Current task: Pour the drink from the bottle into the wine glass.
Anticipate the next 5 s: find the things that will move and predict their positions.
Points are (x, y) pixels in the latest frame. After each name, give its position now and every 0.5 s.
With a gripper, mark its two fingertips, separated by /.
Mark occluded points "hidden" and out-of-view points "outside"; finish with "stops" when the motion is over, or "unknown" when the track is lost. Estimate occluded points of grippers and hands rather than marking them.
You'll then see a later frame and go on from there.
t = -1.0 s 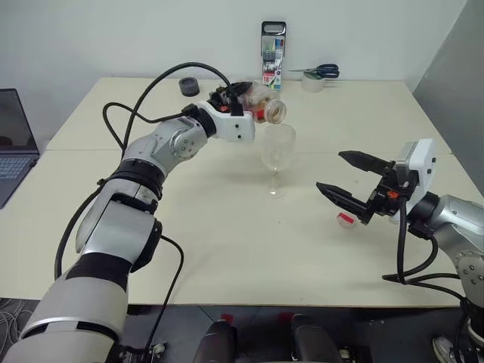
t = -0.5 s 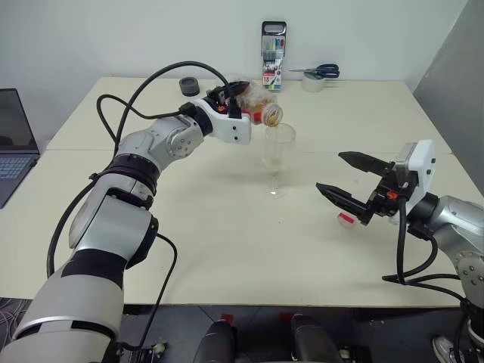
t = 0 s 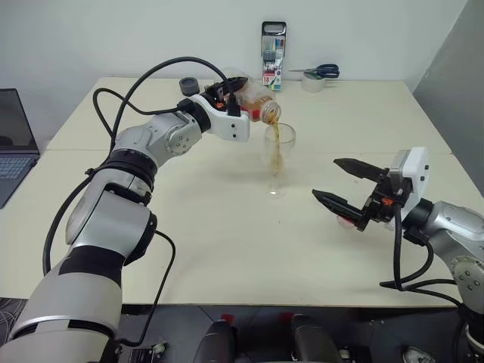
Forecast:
clear plastic drink bottle: (250, 95) (249, 91) (249, 91) (250, 92) (252, 95) (255, 94) (211, 113) (181, 151) (177, 161) stops
left gripper: (248, 78)/(239, 107) (248, 74)/(238, 103) (249, 73)/(239, 102) (251, 74)/(240, 103) (252, 77)/(243, 105) (251, 79)/(249, 106) (197, 111)/(221, 123) (166, 153)/(195, 156) (159, 170)/(190, 173) (156, 182)/(189, 187) (154, 189)/(188, 195)
right gripper: (334, 160)/(312, 191) (331, 162)/(309, 192) (330, 163)/(308, 194) (328, 163)/(306, 194) (327, 164)/(305, 194) (319, 159)/(296, 189) (299, 166)/(278, 197) (278, 172)/(262, 206) (283, 175)/(265, 205) (303, 182)/(281, 204) (315, 186)/(290, 203)

